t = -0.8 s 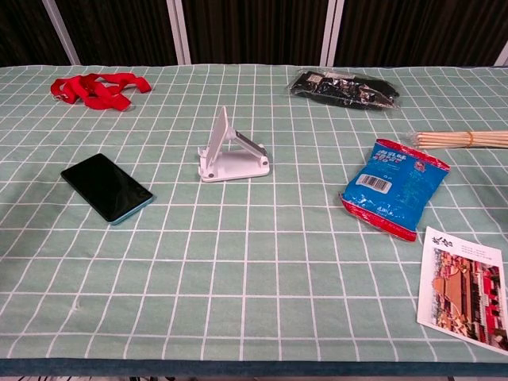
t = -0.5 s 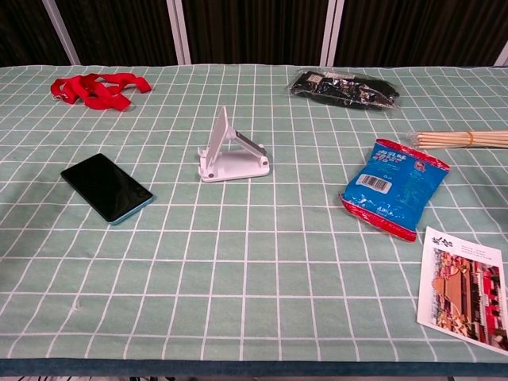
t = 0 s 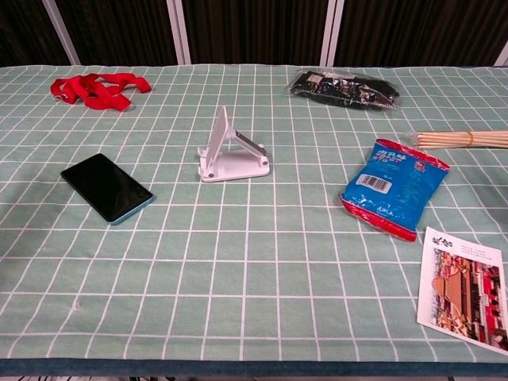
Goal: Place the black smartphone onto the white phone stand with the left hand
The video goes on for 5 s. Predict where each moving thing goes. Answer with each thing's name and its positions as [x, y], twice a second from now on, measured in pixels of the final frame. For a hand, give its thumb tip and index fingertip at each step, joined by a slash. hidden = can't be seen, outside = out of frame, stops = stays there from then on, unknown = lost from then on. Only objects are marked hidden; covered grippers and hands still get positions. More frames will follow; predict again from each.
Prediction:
black smartphone: [107, 189] [107, 189] [107, 189] [107, 189] [107, 189] [107, 189] [107, 189] [107, 189] [107, 188] [111, 174] [126, 138]
left robot hand: outside outside [0, 155]/[39, 106] [26, 179]/[85, 132] [52, 197]/[120, 153] [71, 204]/[133, 166] [79, 208]/[135, 174] [84, 207]/[134, 175] [87, 205]/[132, 176] [91, 192]/[135, 162] [108, 160]/[143, 122]

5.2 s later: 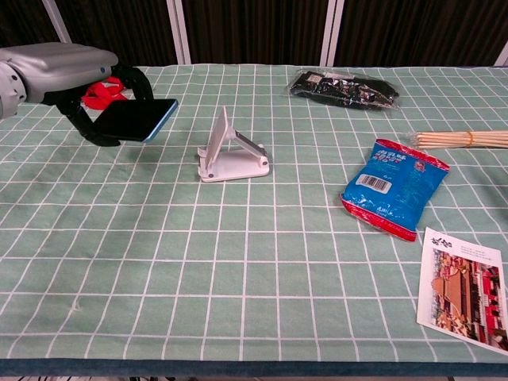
black smartphone: [134, 120] [162, 96] [194, 99] [211, 103] [222, 107] [226, 113] [225, 116] [225, 117] [223, 116] stops
left robot hand: [118, 144]/[148, 102] [160, 121]/[168, 77] [198, 115]/[195, 83] [215, 117]/[212, 87] [226, 122]/[222, 91] [230, 127]/[226, 96] [229, 131]/[225, 99] [228, 132]/[225, 100] [228, 130]/[225, 100] [224, 130]/[223, 94] [218, 141]/[210, 83]

